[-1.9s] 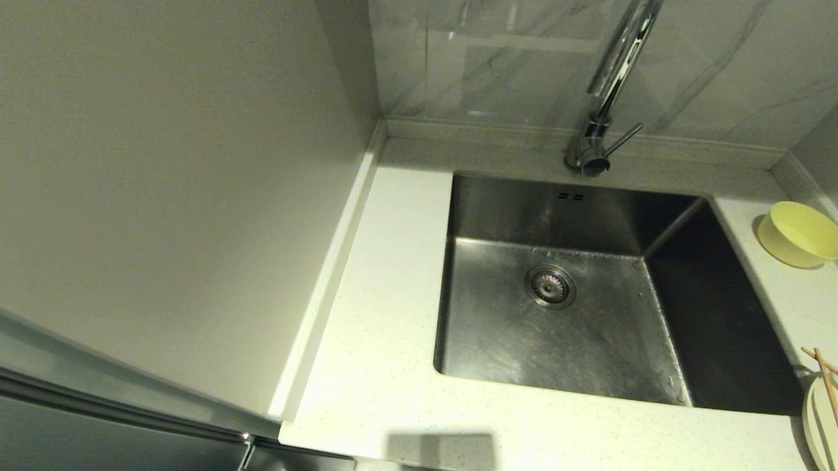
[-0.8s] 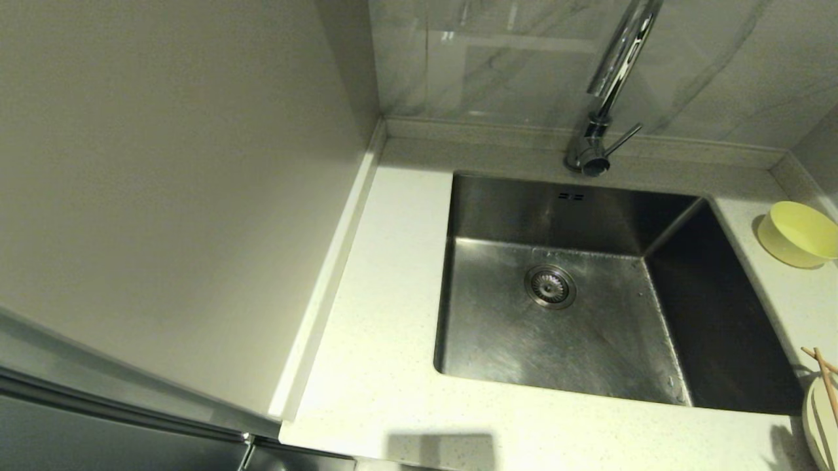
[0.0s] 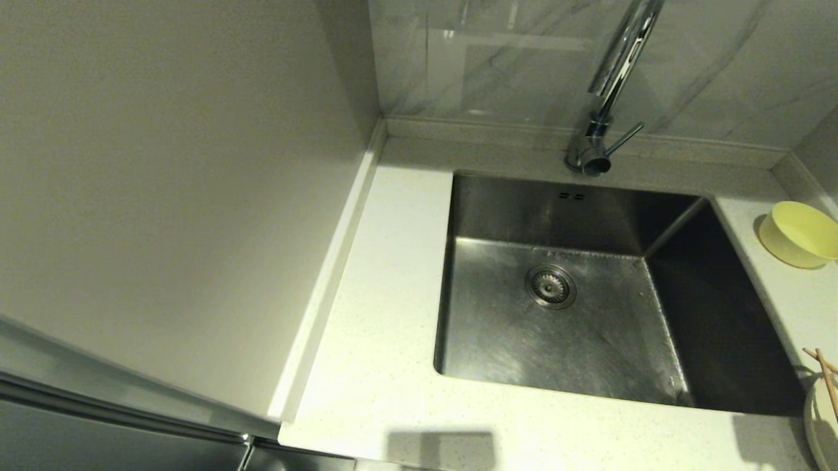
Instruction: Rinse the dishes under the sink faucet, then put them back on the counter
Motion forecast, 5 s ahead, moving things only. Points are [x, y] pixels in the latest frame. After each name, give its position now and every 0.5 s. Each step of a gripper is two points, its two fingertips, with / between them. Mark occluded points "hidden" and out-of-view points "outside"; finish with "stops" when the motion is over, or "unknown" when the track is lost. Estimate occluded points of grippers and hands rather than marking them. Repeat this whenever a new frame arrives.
robot's right gripper: outside outside [771, 124]/[773, 125] [714, 74]/[715, 74] [676, 81]/[677, 81] [650, 94]/[651, 94] [646, 109]/[647, 109] [649, 123]/[650, 123] [654, 108]/[655, 108] [650, 104]/[651, 105] [643, 113]/[645, 113]

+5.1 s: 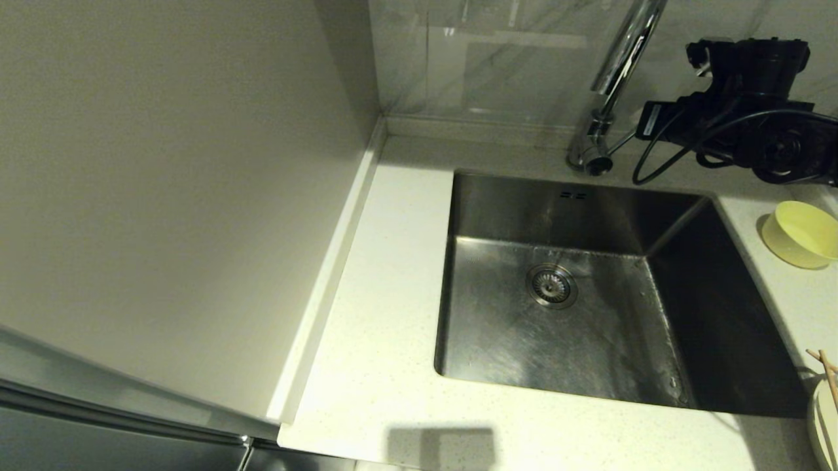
robot's right gripper: [642, 115]/[643, 115] [636, 120]/[637, 120] [635, 127]/[637, 127] [663, 128]/[664, 128] [787, 155]/[789, 155] [812, 194]/outside [782, 215]/outside [764, 229]/[829, 221] [757, 240]/[812, 233] [782, 234]/[783, 234] [768, 220]/[769, 220]

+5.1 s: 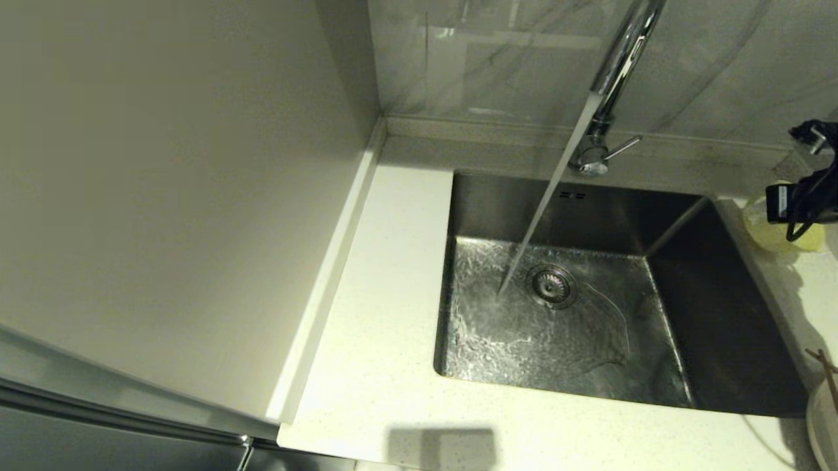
yellow plastic bowl: [784, 220] [714, 199] [665, 185] [643, 172] [614, 173] [598, 173] [588, 172] [606, 177] [666, 185] [725, 193] [768, 204]
robot's right gripper: [752, 213]/[754, 213] [696, 179]/[697, 179] [675, 140]/[675, 141] [649, 128]/[650, 129] [618, 128]/[619, 130] [603, 129]/[604, 131] [592, 123]/[592, 124] [605, 133]/[605, 135] [681, 153]/[681, 154] [713, 203]/[714, 203] [755, 202]/[756, 201]

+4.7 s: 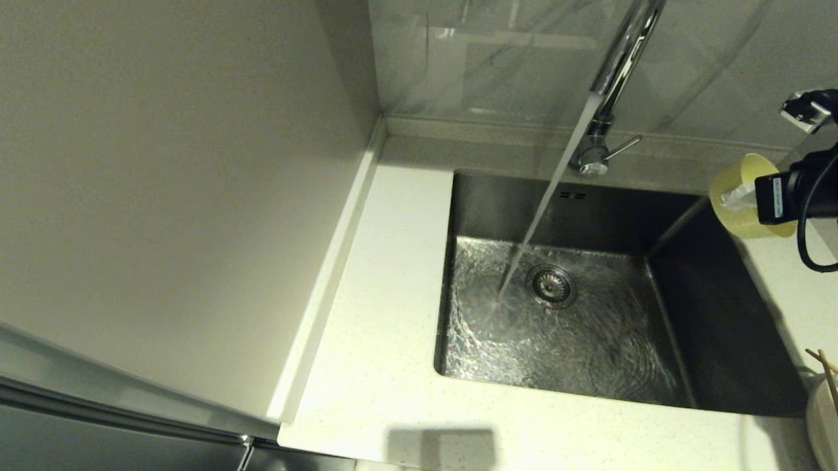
yellow plastic bowl: [753, 196] [782, 211] [805, 223] [811, 228] [808, 239] stops
robot's right gripper: [728, 196]/[729, 196] [767, 214]/[768, 214] [771, 236]/[773, 236] [779, 236]/[780, 236] [766, 246]/[796, 237] [768, 229]/[827, 213] outside outside outside outside outside

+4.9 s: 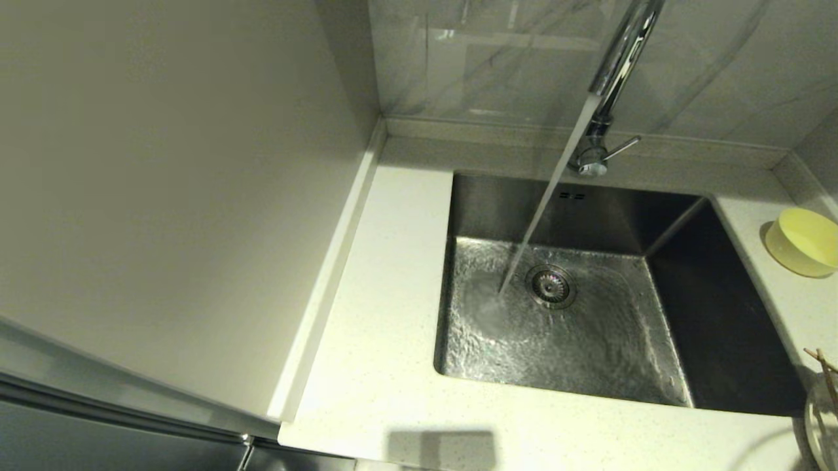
pair of wooden chopsticks: [829, 382] [829, 382] [829, 382] [829, 382] [829, 382] [829, 377] [829, 372] [829, 368] [830, 365] [831, 362] [831, 358]

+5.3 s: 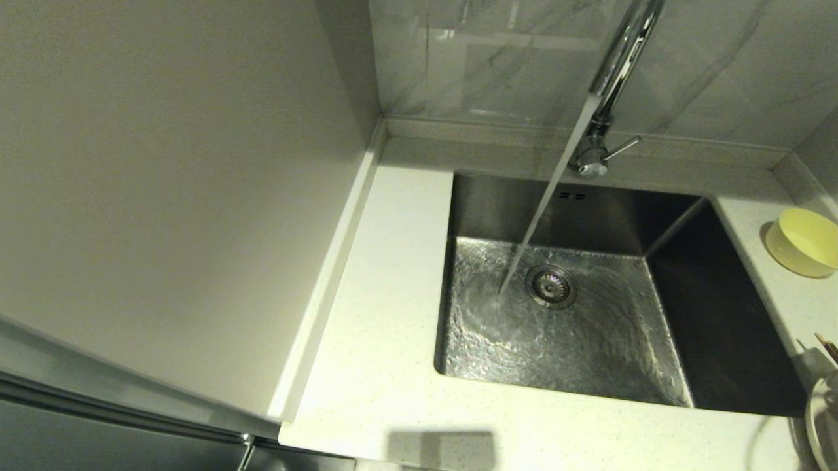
pair of wooden chopsticks: [831, 351] [834, 334] [827, 321] [814, 310] [744, 258] [687, 227] [643, 190] [614, 157] [594, 132] [575, 108] [570, 107]
robot's right gripper: outside outside outside outside [751, 279]/[753, 276] [677, 239]/[679, 236] [627, 214]/[629, 211] [590, 165]/[593, 163] [569, 124]/[573, 122] [555, 120]/[558, 119] [553, 124]/[556, 122]

